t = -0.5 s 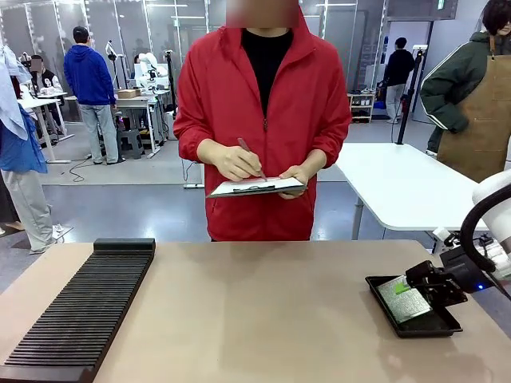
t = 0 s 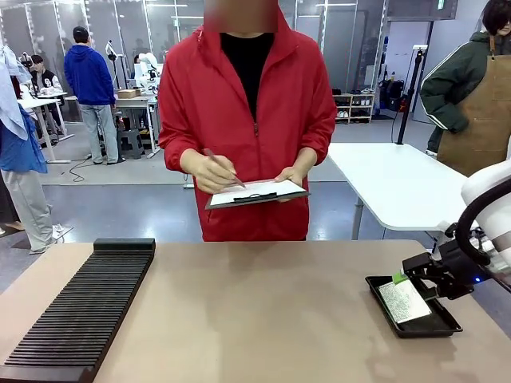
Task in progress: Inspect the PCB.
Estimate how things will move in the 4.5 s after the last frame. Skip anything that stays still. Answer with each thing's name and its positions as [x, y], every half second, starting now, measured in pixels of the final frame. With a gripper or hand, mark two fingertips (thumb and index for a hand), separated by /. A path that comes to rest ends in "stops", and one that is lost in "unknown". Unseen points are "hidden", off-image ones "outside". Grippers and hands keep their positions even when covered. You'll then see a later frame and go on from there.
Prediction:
clipboard with white paper: [257, 193] [259, 197] [261, 200] [263, 203] [264, 196] [266, 189] [268, 184] [270, 184] [260, 184] [245, 184]
reddish pen: [224, 168] [216, 169] [208, 170] [200, 172] [222, 174] [243, 177] [261, 180] [267, 182] [258, 182] [243, 181]
human hand on the left: [235, 173]/[235, 180] [228, 173]/[227, 179] [221, 173]/[219, 178] [214, 173]/[212, 177] [232, 175]/[228, 178] [251, 176]/[245, 179] [262, 176]/[255, 180] [249, 172]/[240, 179] [232, 176]/[214, 184] [216, 174]/[196, 184]
human hand on the right: [275, 180]/[278, 198] [276, 182]/[279, 199] [277, 184]/[281, 199] [278, 186]/[283, 200] [283, 182]/[285, 196] [289, 178]/[288, 192] [293, 175]/[291, 189] [295, 176]/[292, 192] [283, 177]/[280, 194] [267, 176]/[264, 194]
robot's right gripper: [419, 297]/[394, 280] [418, 292]/[392, 275] [419, 292]/[392, 275] [419, 292]/[392, 275] [422, 290]/[396, 271] [491, 275]/[480, 237] outside stops

